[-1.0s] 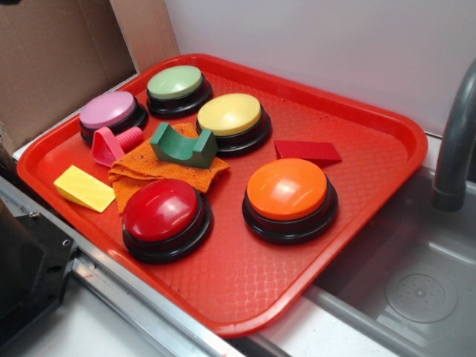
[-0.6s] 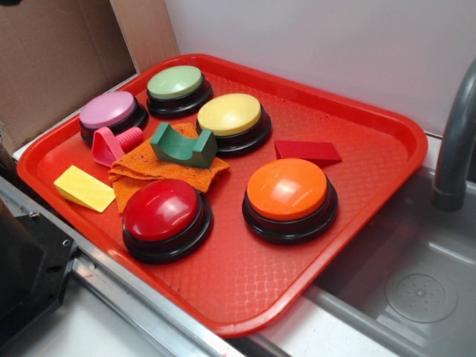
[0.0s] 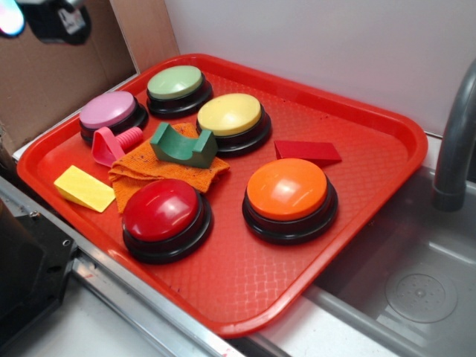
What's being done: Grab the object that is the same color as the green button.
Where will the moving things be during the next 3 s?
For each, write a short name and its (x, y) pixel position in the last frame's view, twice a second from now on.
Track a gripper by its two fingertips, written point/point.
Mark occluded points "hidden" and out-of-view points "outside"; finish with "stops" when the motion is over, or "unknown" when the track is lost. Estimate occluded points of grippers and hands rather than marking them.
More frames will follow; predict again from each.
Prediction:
green arch block: (184, 147) (184, 147) (184, 147) (187, 148) (190, 149) (186, 124) (179, 81)
robot's right gripper: (22, 38)/(73, 40) (88, 93)/(147, 86) (124, 128)/(177, 113) (140, 144)/(192, 134) (161, 148)/(194, 143) (163, 146)/(187, 143) (152, 84)/(178, 83)

